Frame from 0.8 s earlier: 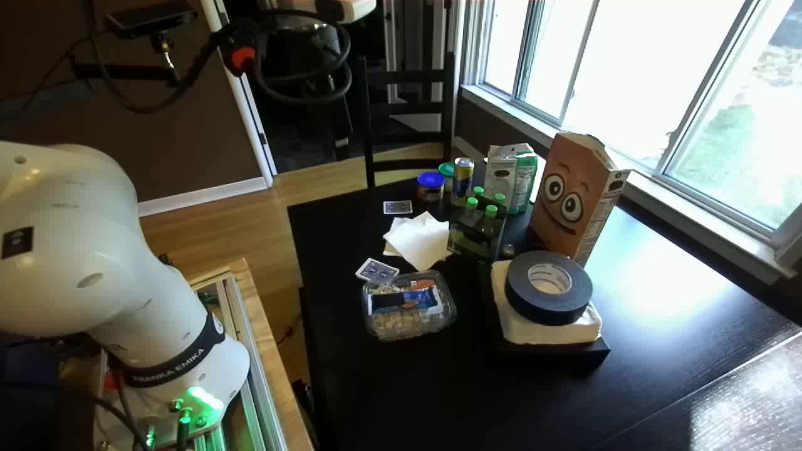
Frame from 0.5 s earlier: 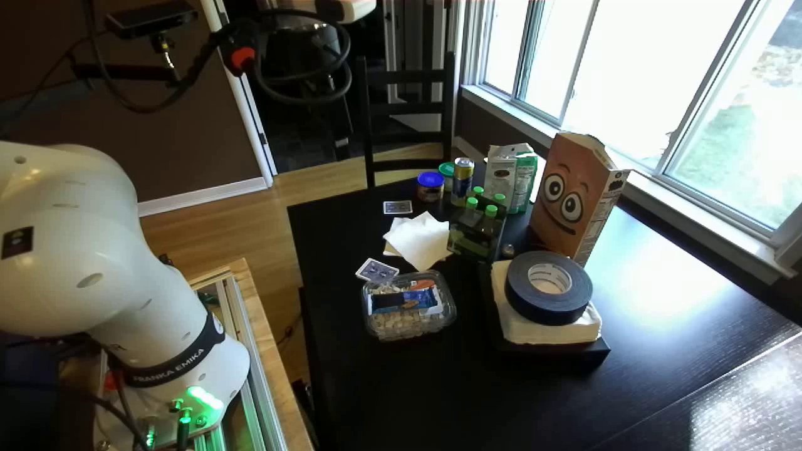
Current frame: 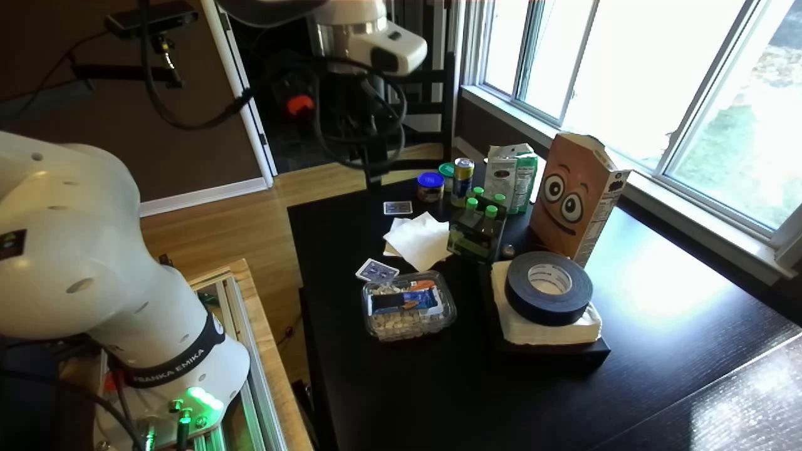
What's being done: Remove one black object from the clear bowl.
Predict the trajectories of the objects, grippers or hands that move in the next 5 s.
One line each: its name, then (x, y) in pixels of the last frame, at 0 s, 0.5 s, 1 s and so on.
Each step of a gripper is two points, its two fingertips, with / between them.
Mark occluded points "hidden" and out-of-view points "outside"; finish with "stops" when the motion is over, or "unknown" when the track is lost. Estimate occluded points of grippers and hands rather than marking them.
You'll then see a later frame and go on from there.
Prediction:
gripper: (375, 189)/(358, 160) (430, 265)/(419, 225) (450, 292)/(454, 254) (438, 307)/(449, 271) (416, 302)/(419, 265) (417, 291)/(419, 250) (429, 298)/(428, 256) (436, 311)/(433, 269) (433, 310)/(431, 283) (436, 313)/(433, 287) (435, 313)/(433, 289)

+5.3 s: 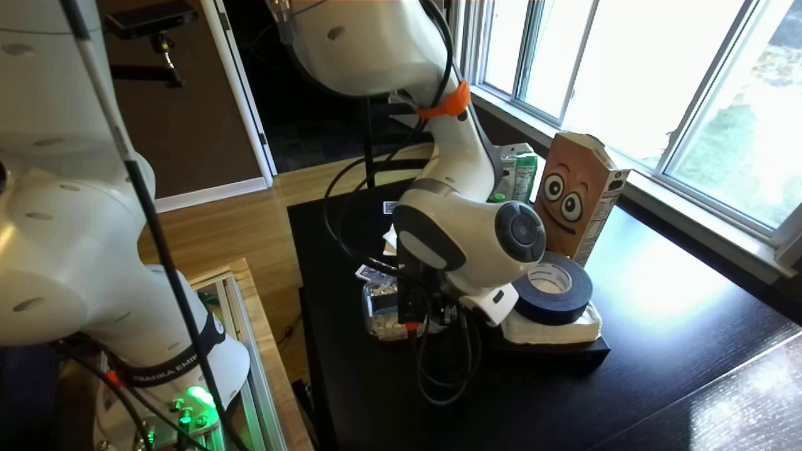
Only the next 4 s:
black and blue snack bar: (403, 298) (401, 287) (399, 275) (377, 251) (346, 226) stops
gripper: (428, 309)/(427, 290) (424, 301)/(424, 300) (426, 286)/(426, 285) (401, 232)/(401, 232) (360, 213)/(360, 212) (358, 212)/(358, 212) (351, 214)/(351, 214) (358, 222)/(357, 217) (372, 219)/(364, 201)

